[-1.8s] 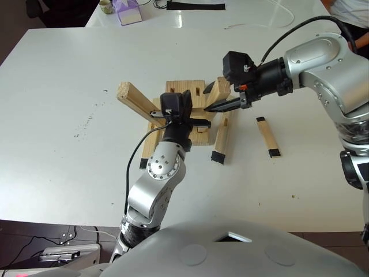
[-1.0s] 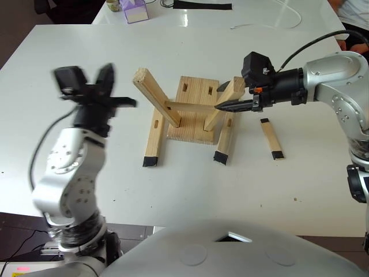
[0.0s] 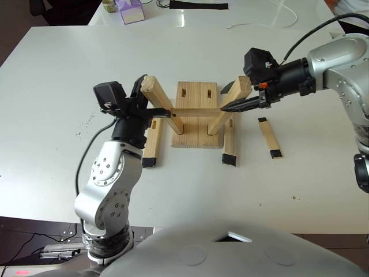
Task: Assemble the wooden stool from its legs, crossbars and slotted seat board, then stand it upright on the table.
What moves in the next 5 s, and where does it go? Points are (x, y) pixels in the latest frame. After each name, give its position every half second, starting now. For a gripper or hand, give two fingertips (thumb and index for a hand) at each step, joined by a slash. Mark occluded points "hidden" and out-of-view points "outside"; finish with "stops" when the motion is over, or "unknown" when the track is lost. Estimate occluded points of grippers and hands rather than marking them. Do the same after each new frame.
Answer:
wooden stool seat with two legs and crossbar: (196, 111) (203, 111) (204, 111) (204, 111) (204, 111) (205, 112) (207, 112) (208, 113) (208, 113) (207, 113) (196, 119)
left gripper: (144, 75)/(146, 75) (158, 98)/(161, 98) (135, 103)/(138, 104) (104, 103)/(107, 103) (96, 84)/(99, 84) (97, 51)/(102, 51) (98, 19)/(104, 19) (148, 0)/(154, 0) (192, 41)/(195, 43) (109, 10)/(116, 11) (113, 48)/(119, 49)
right gripper: (220, 109)/(220, 93) (216, 103)/(217, 81) (261, 85)/(270, 64) (300, 75)/(310, 69) (301, 76)/(305, 75) (288, 47)/(292, 46) (274, 17)/(280, 17) (248, 0)/(253, 0) (235, 30)/(238, 27) outside outside

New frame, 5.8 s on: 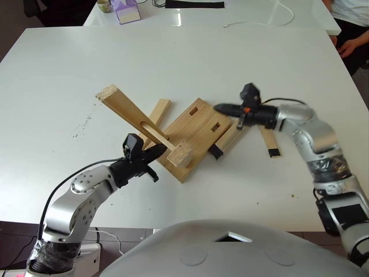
wooden stool seat with two legs and crossbar: (174, 133) (179, 130) (183, 124) (185, 118) (185, 118) (184, 113) (186, 104) (192, 102) (197, 102) stops
slotted wooden leg with black tip: (235, 132) (239, 133) (242, 134) (244, 134) (244, 134) (250, 140) stops
left gripper: (165, 145)/(167, 147) (171, 160)/(172, 162) (167, 152)/(168, 153) (168, 137)/(169, 139) (188, 161)/(189, 163) (182, 154)/(183, 157) (173, 131)/(174, 134) (171, 128)/(172, 130) (168, 129)/(170, 130) (154, 121)/(156, 122) (140, 113)/(142, 113)
right gripper: (214, 108)/(214, 106) (222, 107)/(222, 105) (223, 113)/(223, 111) (226, 107)/(226, 106) (220, 104)/(221, 102) (223, 114)/(223, 112) (219, 130)/(220, 129) (222, 131)/(223, 130) (229, 130)/(230, 128) (244, 134)/(245, 132) (259, 138)/(261, 136)

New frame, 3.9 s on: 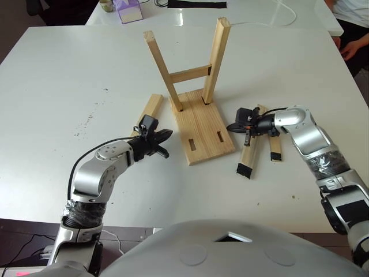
short wooden crossbar with black ends: (274, 140) (274, 140) (274, 140) (274, 140) (274, 140) (276, 134) (283, 7) (249, 12) (228, 24) (204, 39) (205, 48)
left gripper: (171, 130)/(172, 132) (157, 122)/(159, 123) (142, 114)/(145, 115) (128, 106)/(131, 106) (119, 96)/(122, 95) (115, 84)/(118, 84) (176, 9)/(183, 9) (193, 0)/(198, 0) (193, 0)/(196, 3) (185, 0)/(187, 7) (193, 0)/(195, 8)
right gripper: (226, 129)/(227, 127) (241, 133)/(242, 131) (256, 137)/(258, 135) (271, 141)/(273, 139) (266, 158)/(268, 157) (275, 149)/(283, 148) (277, 29)/(283, 27) (253, 44)/(257, 38) (239, 60)/(243, 54) (223, 77)/(227, 72) (220, 81)/(224, 76)
hand on the right: (341, 53)/(345, 60) (340, 51)/(343, 59) (338, 49)/(341, 58) (336, 48)/(340, 57) (336, 47)/(339, 56) (334, 47)/(338, 56) (341, 47)/(342, 54) outside outside outside outside

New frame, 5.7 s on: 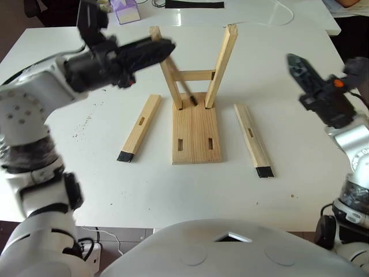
slotted wooden leg with black tip: (142, 127) (142, 127) (150, 128) (148, 128) stops
short wooden crossbar with black ends: (179, 76) (114, 124) (146, 123) (137, 104) (137, 104) (137, 110) (134, 113) (135, 112) (134, 110) stops
left gripper: (171, 40)/(175, 46) (118, 109)/(123, 118) (150, 106)/(155, 115) (138, 86)/(144, 95) (137, 87)/(143, 95) (137, 95)/(143, 103) (133, 99)/(139, 107) (134, 98)/(140, 106) (137, 92)/(144, 103) (125, 65)/(136, 76) (114, 50)/(130, 52)
right gripper: (287, 57)/(291, 54) (302, 31)/(305, 27) (285, 40)/(288, 36) (275, 43)/(278, 40) (267, 43)/(269, 39) (263, 47)/(265, 44) (261, 56)/(264, 53) (259, 60)/(261, 57) (265, 60)/(268, 57) (271, 67)/(274, 64) (276, 73)/(279, 70)

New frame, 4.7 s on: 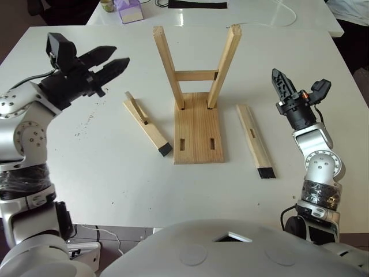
left gripper: (116, 48)/(130, 59) (112, 51)/(130, 48) (80, 11)/(101, 6) (122, 81)/(140, 79) (99, 42)/(119, 37) (109, 52)/(127, 47) (114, 63)/(131, 58) (93, 40)/(112, 33) (94, 55)/(112, 49) stops
right gripper: (272, 72)/(275, 69) (279, 74)/(282, 70) (283, 77)/(286, 74) (278, 80)/(281, 77) (277, 81)/(280, 78) (276, 82)/(279, 79) (275, 83)/(278, 80) (276, 85)/(279, 82) (277, 87)/(280, 83) (276, 88)/(279, 85) (275, 89)/(278, 86)
hand on the right: outside outside (334, 40)/(337, 50) (339, 47)/(341, 56) (339, 49)/(342, 57) (339, 48)/(342, 56) (338, 47)/(341, 56) (338, 47)/(341, 56) (339, 48)/(342, 56) (340, 49)/(343, 58) (341, 51)/(343, 59)

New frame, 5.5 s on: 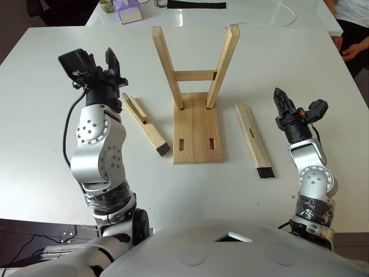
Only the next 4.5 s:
slotted wooden leg with black tip: (146, 126) (146, 125) (146, 124) (146, 123) (146, 123) (146, 123) (146, 123) (147, 123) (154, 122) (149, 122)
short wooden crossbar with black ends: (134, 109) (134, 108) (135, 107) (136, 105) (138, 104) (135, 105) (135, 105) (136, 105) (149, 102) (144, 102)
left gripper: (91, 54)/(110, 47) (106, 69)/(123, 63) (114, 80)/(130, 75) (92, 74)/(110, 67) (110, 122)/(127, 116) (128, 132)/(143, 127) (143, 135)/(156, 128) (152, 138)/(164, 129) (145, 141)/(158, 138) (137, 139)/(149, 140)
right gripper: (274, 91)/(277, 88) (271, 86)/(274, 83) (268, 84)/(271, 81) (268, 95)/(271, 91) (271, 110)/(274, 107) (263, 102)/(265, 99) (259, 96)/(262, 93) (260, 92)/(262, 88) (266, 102)/(269, 99) (269, 98)/(272, 95)

